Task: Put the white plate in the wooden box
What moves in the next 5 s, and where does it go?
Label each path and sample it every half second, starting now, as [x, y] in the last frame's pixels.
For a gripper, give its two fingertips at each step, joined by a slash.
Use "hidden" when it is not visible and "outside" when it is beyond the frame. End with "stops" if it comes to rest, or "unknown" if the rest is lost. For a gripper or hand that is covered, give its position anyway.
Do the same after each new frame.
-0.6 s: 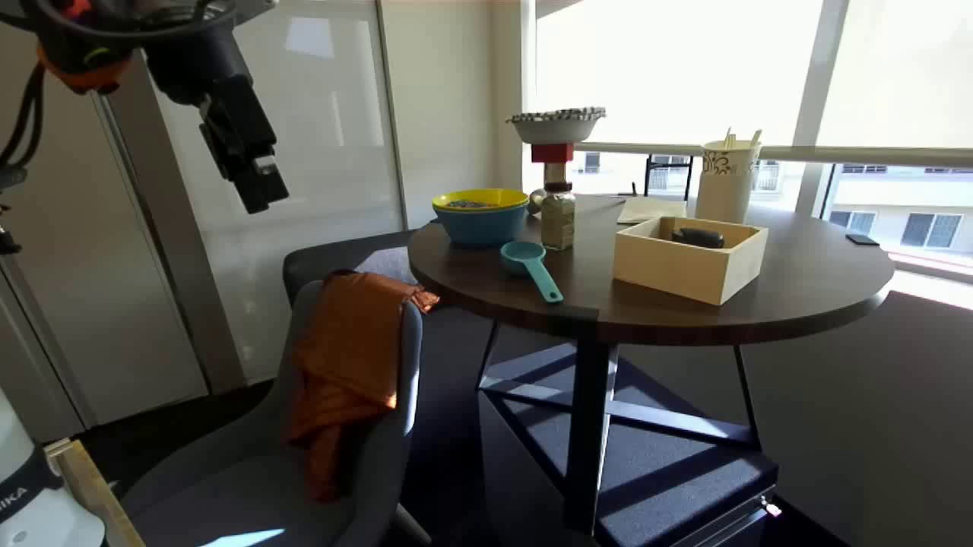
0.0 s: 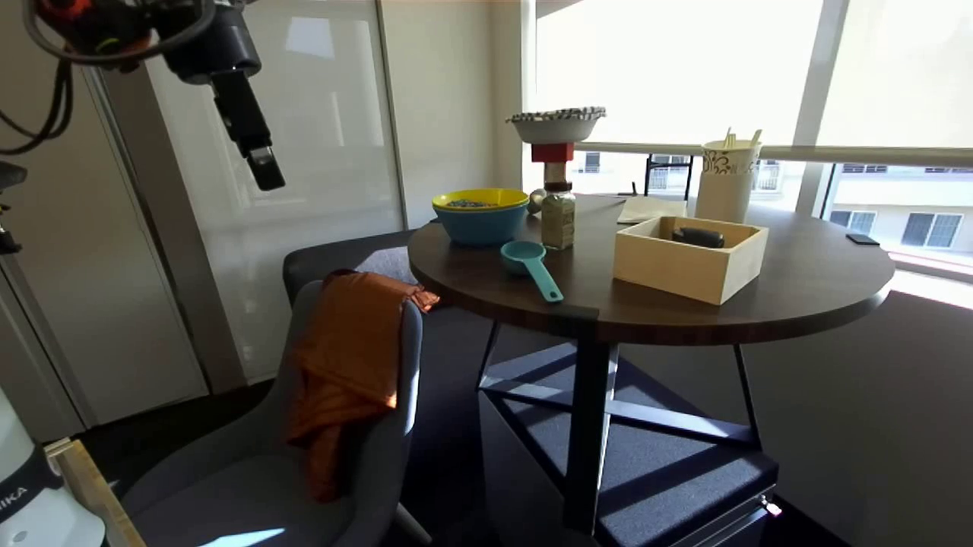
black robot gripper: [274, 188]/[268, 185] [303, 110]/[317, 106] [327, 54]/[355, 48] [355, 67]/[386, 53] [417, 91]/[452, 62] [449, 94]/[486, 60] [477, 96]/[508, 53] [504, 116]/[530, 71] [521, 128]/[546, 84] [531, 125]/[546, 97] [541, 122]/[546, 111]

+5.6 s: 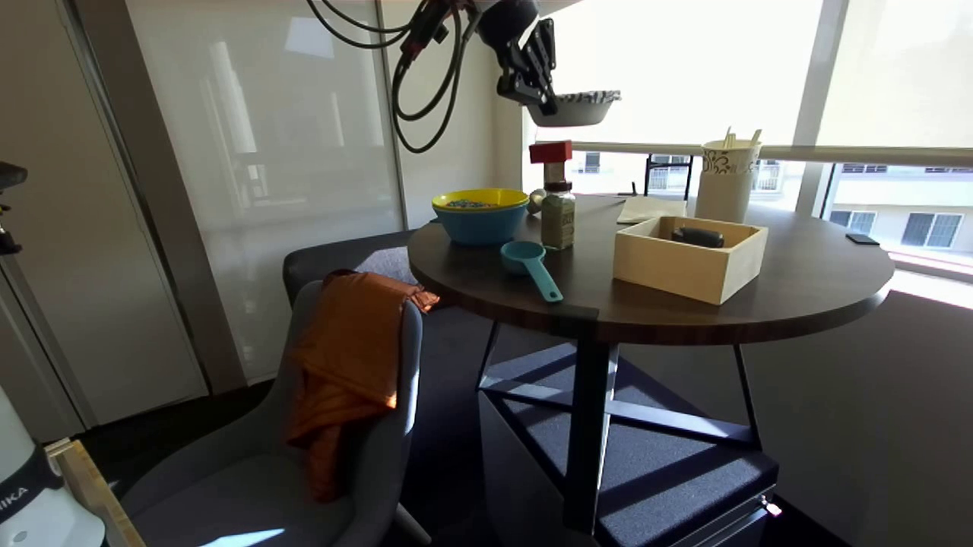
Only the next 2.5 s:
white plate with blue pattern: [572, 108] [653, 124] [679, 165] [701, 209] stops
black robot gripper: [550, 114]/[553, 105] [616, 131]/[620, 122] [632, 167]/[642, 158] [644, 204]/[661, 195] [613, 160]/[651, 134] [591, 126]/[642, 88]

